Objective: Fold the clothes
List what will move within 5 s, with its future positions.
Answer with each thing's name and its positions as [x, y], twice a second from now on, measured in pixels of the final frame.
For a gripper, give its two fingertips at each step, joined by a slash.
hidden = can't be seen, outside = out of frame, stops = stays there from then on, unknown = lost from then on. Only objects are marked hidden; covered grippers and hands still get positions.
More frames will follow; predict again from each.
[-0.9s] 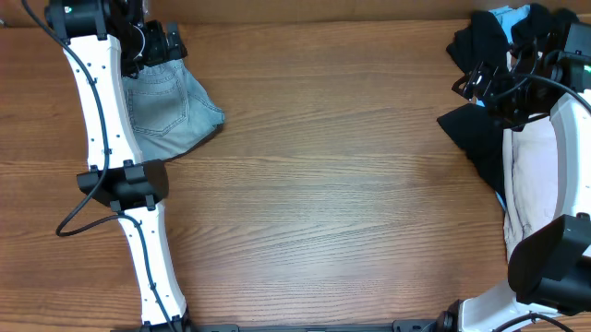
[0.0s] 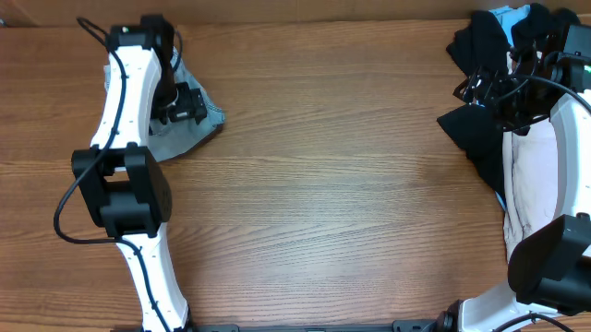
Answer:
folded light blue denim shorts: [159, 105] [153, 94] [134, 83] [115, 71] stops
robot's left gripper: [155, 133]/[199, 121] [152, 122]/[193, 121] [95, 109]/[138, 105] [91, 120]/[135, 116] [29, 55]/[91, 41] [38, 57]/[98, 43] [39, 58]/[98, 43] [39, 58]/[99, 43] [39, 58]/[99, 43] [39, 58]/[98, 43] [105, 136]/[161, 128]
robot's right gripper: [454, 94]/[492, 115] [454, 95]/[491, 116] [454, 95]/[491, 116] [457, 88]/[495, 109] [514, 82]/[576, 100] [519, 103]/[587, 118] [453, 134]/[509, 135] [430, 182]/[479, 179] [428, 186]/[475, 186] stops

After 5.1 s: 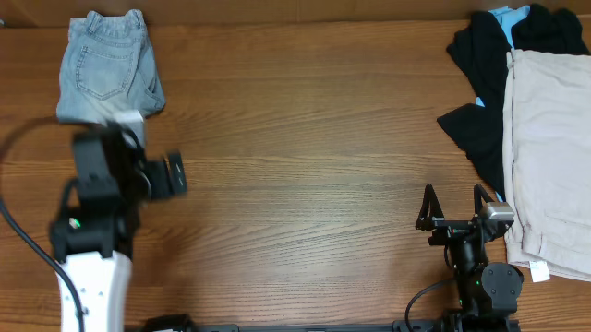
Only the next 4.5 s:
robot's left gripper: [123, 167]/[176, 160] [152, 189]/[202, 189] [155, 194]/[204, 195] stops

